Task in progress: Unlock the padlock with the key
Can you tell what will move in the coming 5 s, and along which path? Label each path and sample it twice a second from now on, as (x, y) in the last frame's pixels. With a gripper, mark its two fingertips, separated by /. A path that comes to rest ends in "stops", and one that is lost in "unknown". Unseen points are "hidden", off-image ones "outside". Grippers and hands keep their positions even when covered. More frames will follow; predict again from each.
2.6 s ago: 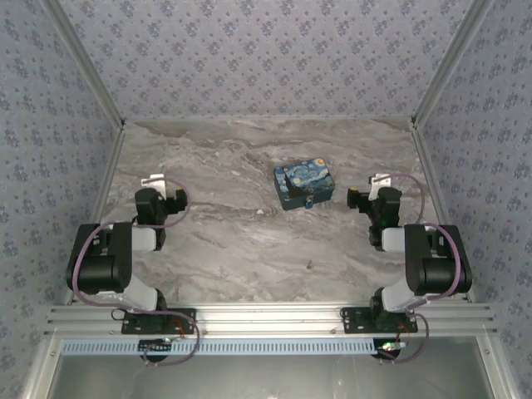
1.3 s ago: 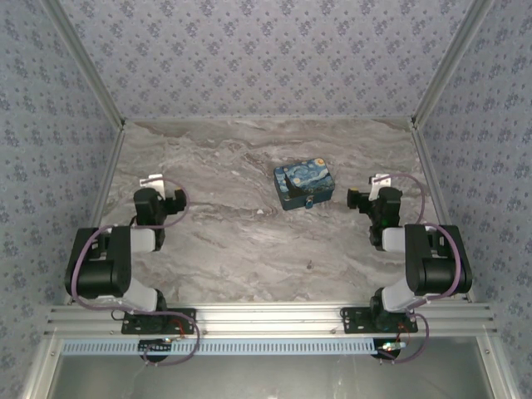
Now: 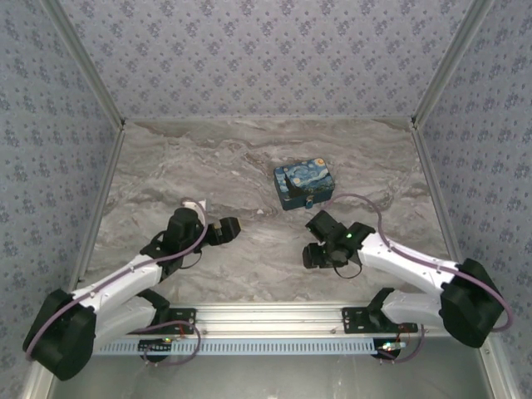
small metal key: hidden hidden hidden hidden hidden hidden hidden hidden (291, 204) (276, 200) (266, 199)
robot's left gripper: (217, 227)/(238, 222) (220, 224)/(241, 220) (219, 222)/(240, 218) (219, 223)/(240, 218) (218, 223)/(240, 218) (217, 221)/(239, 216) (224, 207)/(243, 200) (242, 198)/(256, 189) (262, 202)/(268, 188) (269, 208)/(267, 192) (272, 210)/(269, 192)
robot's right gripper: (309, 261)/(324, 260) (307, 263)/(319, 262) (308, 267)/(317, 266) (307, 266)/(313, 265) (308, 266)/(309, 265) (311, 264)/(311, 264) (312, 249)/(312, 249) (303, 218)/(304, 218) (292, 206)/(293, 206) (277, 203)/(277, 202) (267, 198)/(267, 198)

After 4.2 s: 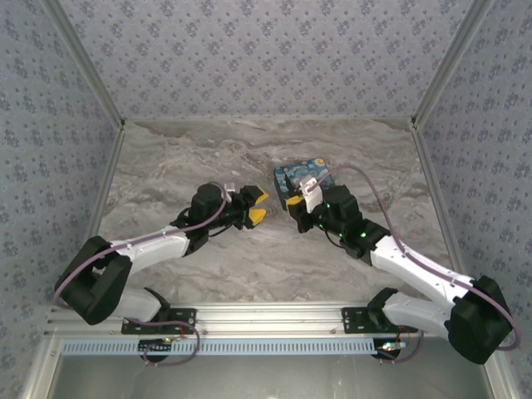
small metal key: (285, 200) (270, 199) (263, 199) (265, 203) (266, 205) (268, 204) (271, 198) (274, 178) (281, 178) stops
robot's left gripper: (265, 210)/(267, 195) (271, 209)/(268, 192) (271, 209)/(268, 192) (269, 208)/(267, 194) (269, 206)/(268, 197) (269, 202)/(269, 201) (270, 199)/(270, 199) (274, 172)/(274, 172) (281, 168)/(281, 168) stops
robot's right gripper: (288, 203)/(288, 203) (273, 201)/(273, 200) (265, 200)/(265, 199) (267, 206)/(267, 205) (268, 206)/(268, 206) (270, 206)/(270, 206) (275, 207)/(279, 204) (288, 197)/(297, 192) (292, 188)/(295, 181) (284, 186)/(286, 181) (281, 183)/(282, 180)

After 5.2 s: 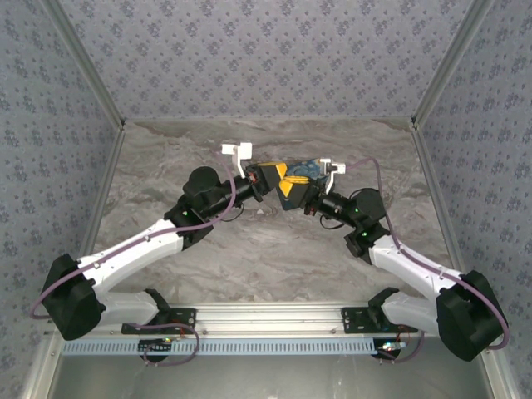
blue Starry Night box: (304, 184) (304, 184) (304, 184) (304, 184) (304, 184) (299, 187) (282, 193) (275, 196) (270, 198) (265, 199) (264, 199)
small blue padlock: hidden hidden hidden (309, 203) (309, 203) (303, 206) (284, 213) (275, 216) (268, 218) (262, 220) (260, 220)
small metal key: (283, 177) (288, 179) (298, 199) hidden hidden hidden hidden hidden hidden hidden hidden
robot's left gripper: (285, 166)/(285, 166) (280, 166)/(286, 168) (247, 176)/(270, 172) (265, 189)/(288, 183) (266, 198)/(287, 190) (260, 200)/(280, 192) (241, 207)/(260, 198) (218, 210)/(238, 200) (230, 220)/(249, 218) (244, 227)/(262, 230) (247, 224)/(263, 229)
robot's right gripper: (281, 182)/(281, 181) (286, 183)/(287, 182) (304, 213)/(305, 213) (317, 225)/(317, 225) (317, 226)/(318, 226) (318, 227)/(318, 227) (317, 227)/(318, 227) (312, 226)/(312, 226) (288, 214)/(288, 214) (280, 207)/(280, 207) (282, 208)/(282, 208)

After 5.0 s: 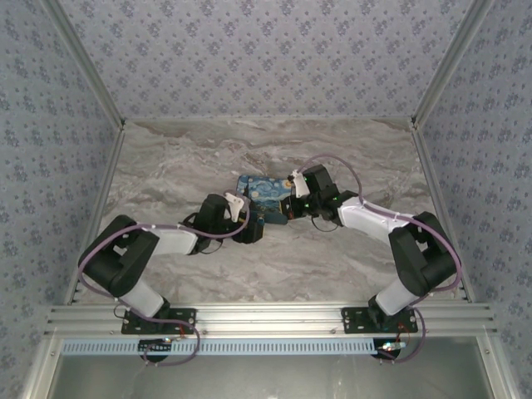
blue Starry Night box: (264, 199) (263, 197) (265, 194) (269, 191) (273, 192) (275, 194) (276, 196) stops
robot's left gripper: (247, 224)/(263, 229) (250, 218)/(264, 223) (252, 212)/(263, 216) (257, 209)/(263, 211) (257, 211)/(262, 212) (259, 216)/(265, 217) (264, 221)/(269, 220) (271, 224)/(276, 222) (274, 225)/(279, 223) stops
robot's right gripper: (282, 208)/(282, 208) (278, 206)/(278, 206) (276, 206)/(277, 206) (277, 206)/(277, 206) (288, 208)/(289, 208) (290, 234)/(290, 234) (288, 242)/(288, 242) (285, 245)/(285, 245) (286, 238)/(287, 238) stops

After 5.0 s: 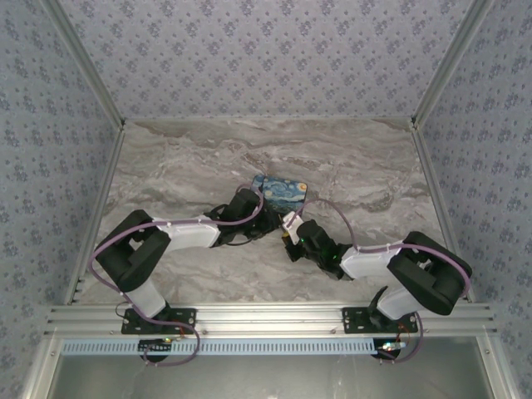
small metal key: (281, 229) (281, 227) (282, 223) (283, 216) (285, 218) (286, 223) stops
robot's left gripper: (275, 226)/(280, 223) (276, 226)/(280, 223) (277, 223)/(281, 220) (279, 218)/(283, 214) (281, 217)/(285, 214) (281, 225)/(287, 221) (273, 221)/(284, 212) (266, 220)/(275, 213) (271, 222)/(278, 215) (277, 226)/(283, 219) (283, 224)/(288, 218)
robot's right gripper: (285, 234)/(286, 234) (285, 233)/(285, 232) (285, 228)/(286, 228) (286, 220)/(286, 220) (287, 220)/(287, 220) (287, 228)/(288, 228) stops

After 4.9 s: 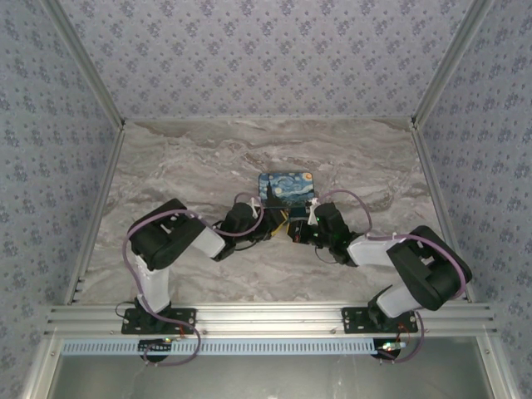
robot's left gripper: (282, 224)/(286, 218) (287, 222)/(289, 218) (288, 220)/(289, 219) (285, 220)/(286, 219) (281, 221)/(281, 221) stops
robot's right gripper: (287, 228)/(288, 228) (289, 227)/(289, 227) (289, 225)/(293, 226) (295, 227)/(308, 226) (282, 249)/(302, 229) (287, 249)/(298, 227) (289, 240)/(300, 223) (284, 240)/(291, 227) (282, 236)/(287, 227) (281, 233)/(285, 227) (283, 228)/(285, 224)

